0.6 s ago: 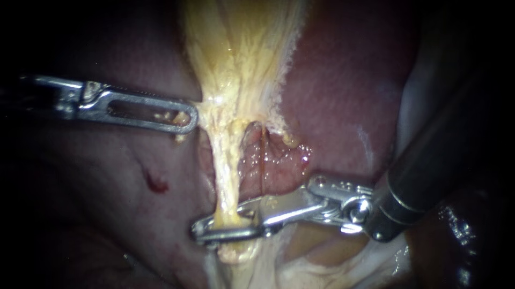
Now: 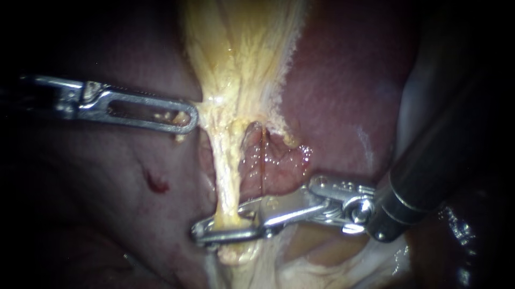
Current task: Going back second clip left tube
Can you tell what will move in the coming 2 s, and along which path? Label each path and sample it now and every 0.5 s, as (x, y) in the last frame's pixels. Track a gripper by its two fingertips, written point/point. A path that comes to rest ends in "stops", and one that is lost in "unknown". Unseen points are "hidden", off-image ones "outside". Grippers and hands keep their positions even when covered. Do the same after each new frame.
white surgical clip: (224, 227) (228, 205) stops
left gripper: (198, 117)/(195, 121) (198, 117)/(195, 121) (197, 117)/(194, 121) (197, 117)/(194, 121) (210, 121)/(206, 125)
right gripper: (193, 229)/(196, 240) (204, 193)/(209, 236) (239, 173)/(238, 223) (295, 146)/(298, 198) (313, 142)/(317, 195)

